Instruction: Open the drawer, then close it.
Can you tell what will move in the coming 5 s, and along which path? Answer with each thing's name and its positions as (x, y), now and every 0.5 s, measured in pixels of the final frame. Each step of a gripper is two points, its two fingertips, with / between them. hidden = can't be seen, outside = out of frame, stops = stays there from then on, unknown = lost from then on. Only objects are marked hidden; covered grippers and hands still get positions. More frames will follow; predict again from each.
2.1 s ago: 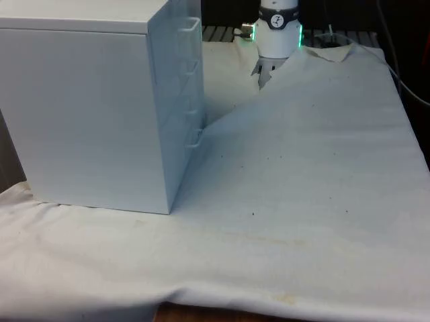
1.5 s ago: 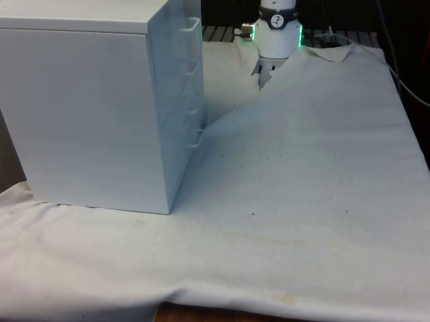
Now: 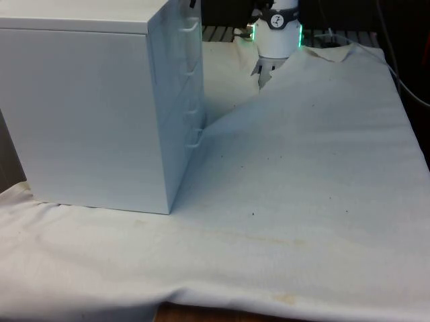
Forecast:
white drawer with handle: (128, 28) (128, 28) (128, 28) (133, 28) (142, 29) (152, 29) (169, 32) (186, 34) (204, 36) (210, 37) (209, 42)
black robot gripper: (191, 7)/(225, 22) (190, 19)/(219, 34) (188, 31)/(213, 46) (194, 34)/(212, 47) (205, 31)/(214, 42) (217, 29)/(218, 38) (235, 32)/(235, 41) (252, 34)/(252, 44) (269, 37)/(269, 48) (271, 37)/(279, 53) (275, 31)/(297, 60)

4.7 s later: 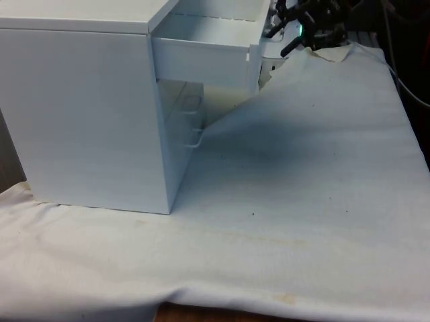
white drawer with handle: (210, 38) (208, 45) (208, 47) (208, 47) (208, 47) (208, 47) (208, 47) (205, 45) (193, 37) (181, 33) (163, 31)
black robot gripper: (267, 37)/(282, 55) (280, 26)/(306, 63) (292, 25)/(325, 68) (297, 31)/(327, 69) (297, 38)/(311, 63) (294, 43)/(289, 55) (278, 40)/(273, 51) (268, 36)/(262, 46) (256, 23)/(252, 31) (244, 13)/(240, 21) (224, 10)/(219, 18)

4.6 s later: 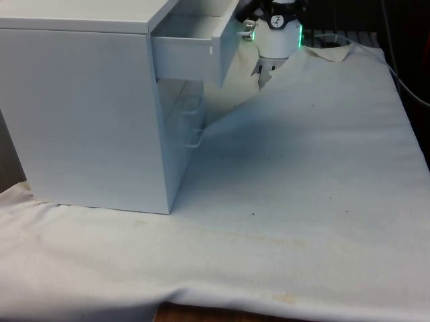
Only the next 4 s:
white drawer with handle: (179, 33) (159, 31) (138, 29) (130, 28) stops
black robot gripper: (242, 11)/(238, 19) (219, 10)/(215, 18) (197, 9)/(192, 17) (193, 6)/(190, 14) (202, 4)/(202, 11) (211, 1)/(214, 7) (222, 0)/(231, 14) (233, 1)/(246, 21) (241, 4)/(261, 26)

